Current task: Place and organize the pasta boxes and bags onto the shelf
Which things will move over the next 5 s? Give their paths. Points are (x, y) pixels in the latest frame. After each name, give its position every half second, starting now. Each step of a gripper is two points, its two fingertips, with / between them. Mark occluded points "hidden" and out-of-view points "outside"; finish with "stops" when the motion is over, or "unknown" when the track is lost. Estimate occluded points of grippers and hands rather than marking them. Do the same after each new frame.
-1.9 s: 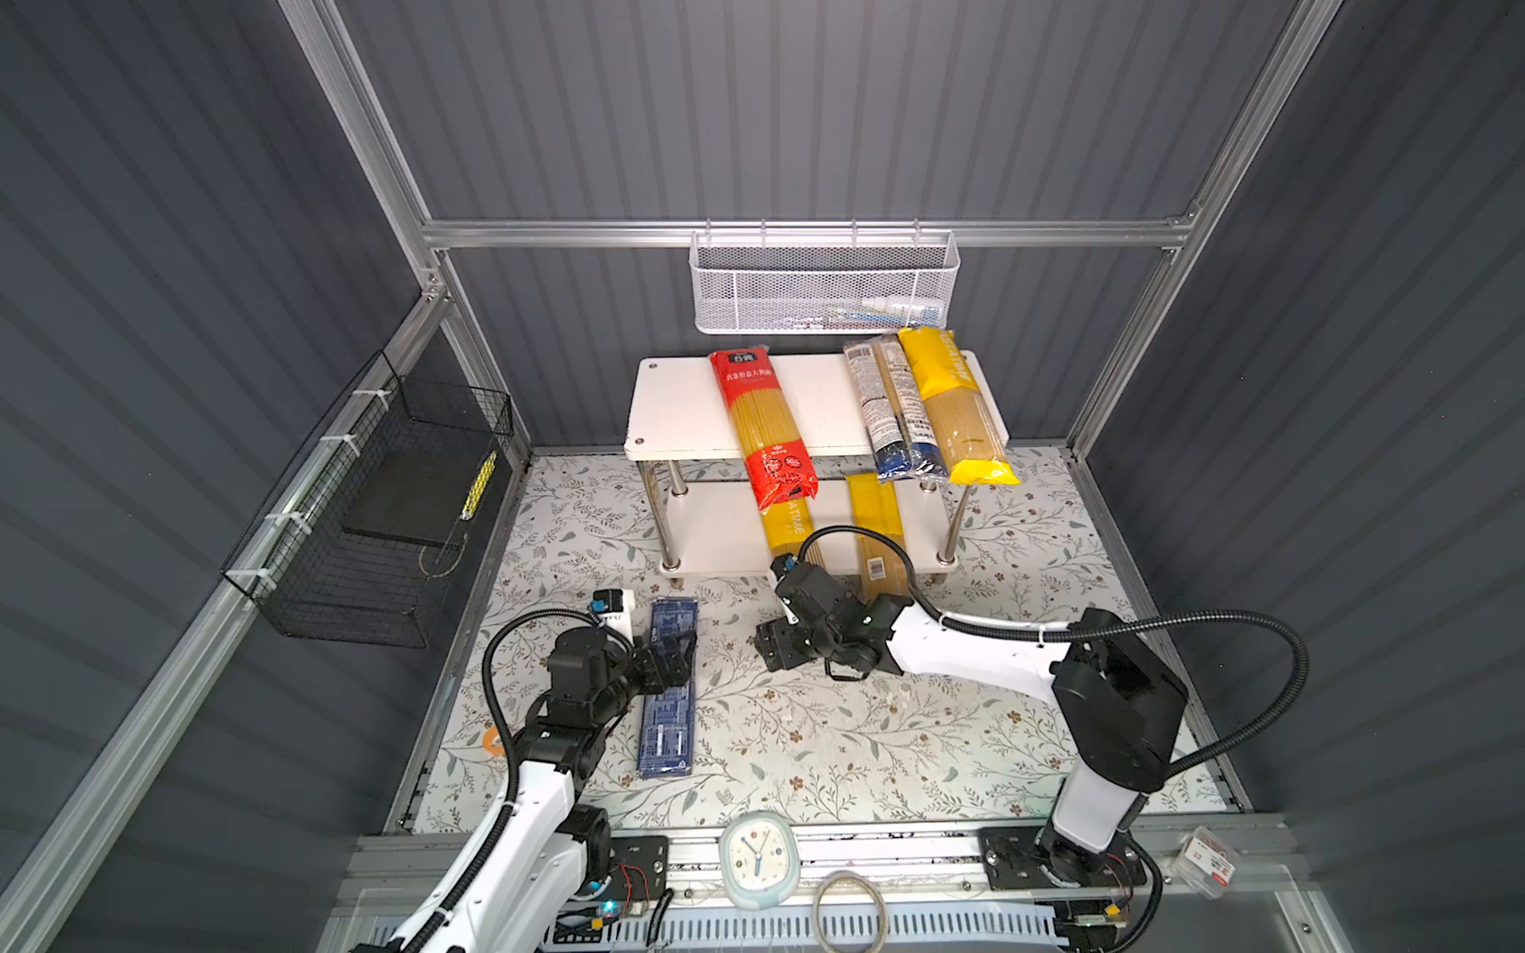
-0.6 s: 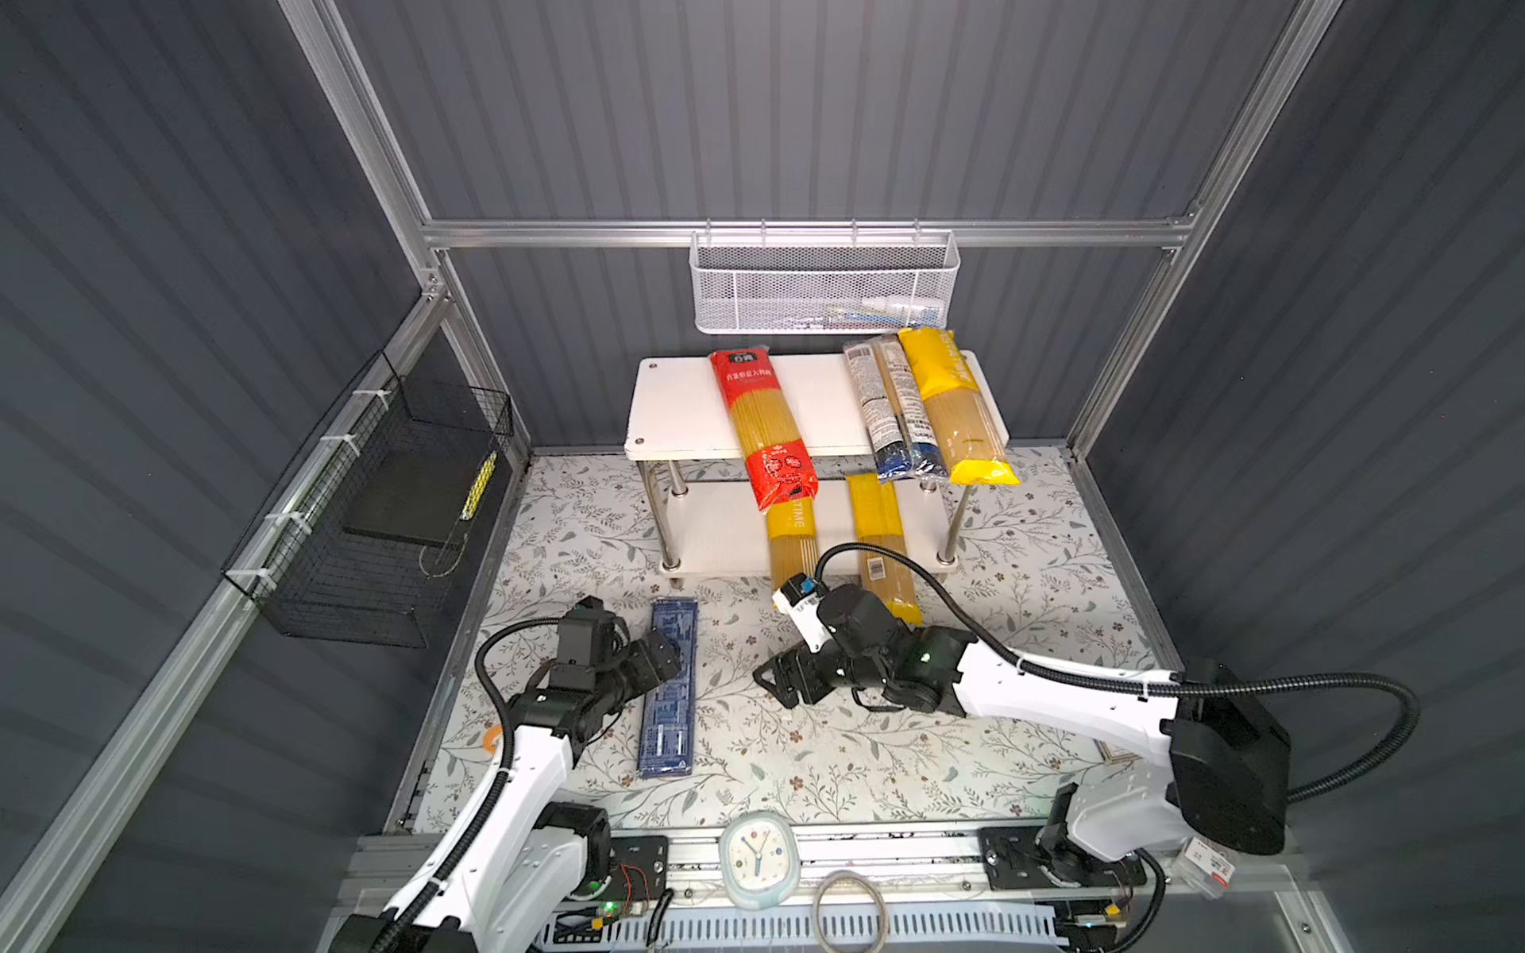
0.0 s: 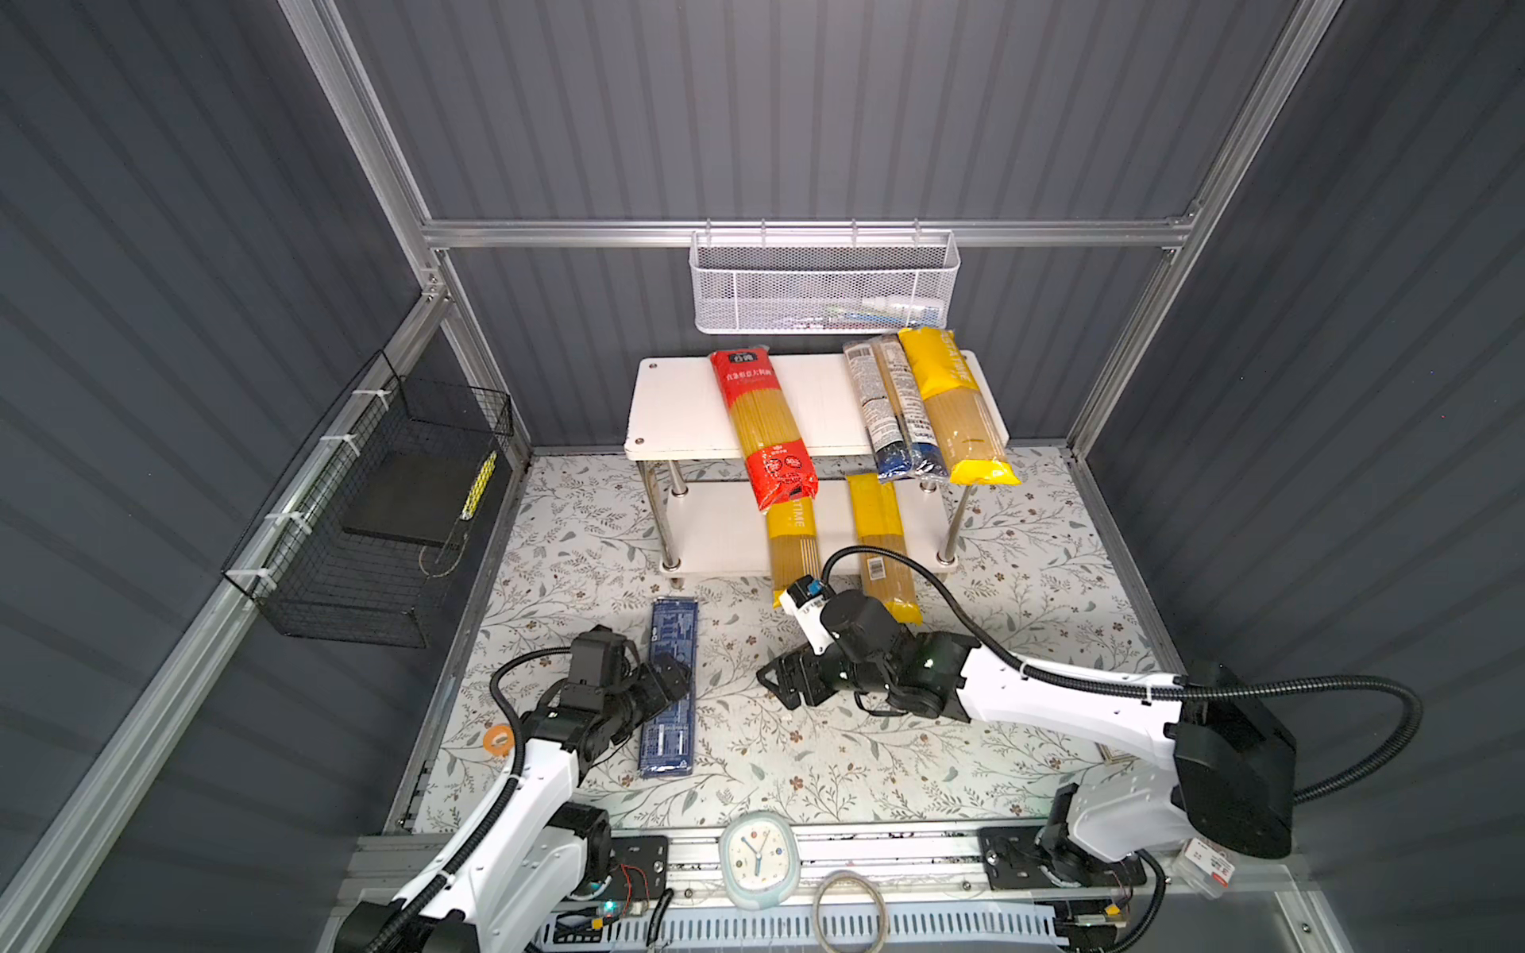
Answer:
blue pasta box: (670, 686) (687, 683) (709, 676) (713, 674) (714, 674) (715, 674) (713, 674) (712, 674) (726, 676) (741, 668) (746, 638)
robot's left gripper: (647, 700)/(690, 668) (669, 699)/(709, 667) (701, 689)/(752, 670) (635, 645)/(692, 625) (613, 652)/(667, 629) (610, 644)/(664, 624) (617, 650)/(670, 631) (617, 648)/(670, 629) (616, 651)/(669, 633) stops
robot's right gripper: (759, 677)/(798, 655) (763, 677)/(804, 655) (770, 684)/(812, 661) (723, 726)/(766, 683) (718, 728)/(760, 683) (717, 729)/(759, 685) (716, 729)/(757, 687) (720, 721)/(753, 690) (732, 719)/(755, 700) (756, 718)/(778, 702) (756, 684)/(778, 672)

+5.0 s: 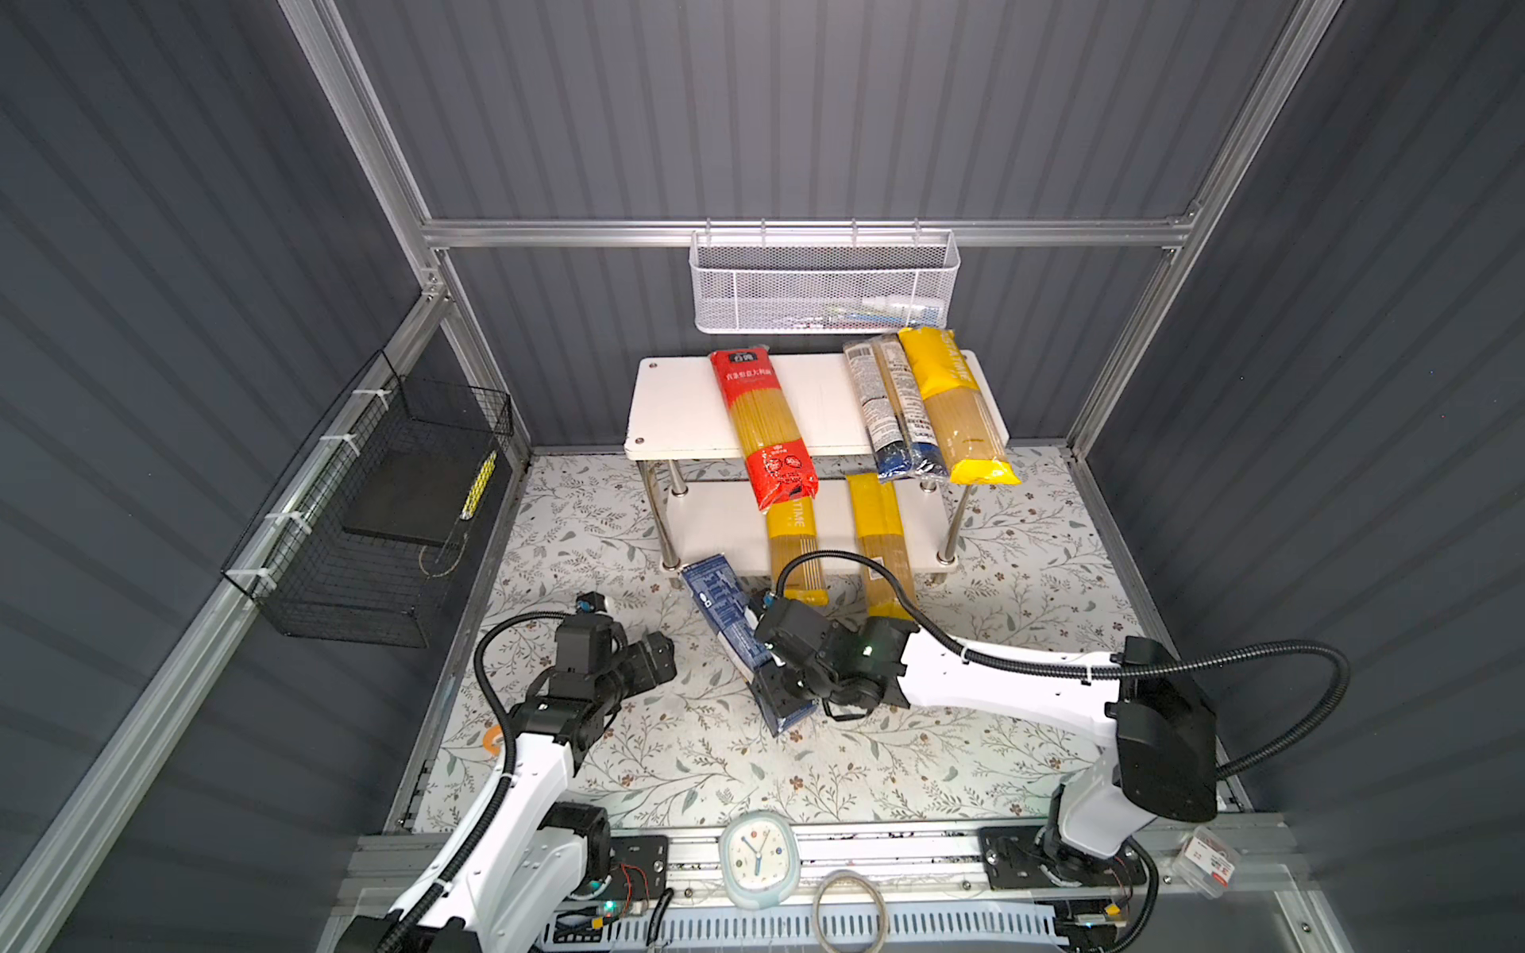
blue pasta box: (746, 641) (748, 601) (741, 565) (735, 544) (723, 540) (708, 539) stops
robot's left gripper: (617, 660)/(670, 642) (626, 661)/(677, 644) (626, 658)/(677, 641) (626, 658)/(677, 641) (626, 657)/(677, 641) (626, 657)/(677, 641) (626, 657)/(677, 641) (625, 657)/(676, 641) (596, 590)/(655, 578) stops
robot's right gripper: (756, 686)/(778, 673) (753, 640)/(775, 633) (732, 605)/(753, 601) (725, 581)/(746, 580) (716, 569)/(735, 571) (699, 556)/(727, 560) (691, 549)/(724, 551) (736, 624)/(773, 609) (894, 593)/(950, 587) (1012, 587)/(1079, 602) (995, 574)/(1055, 583)

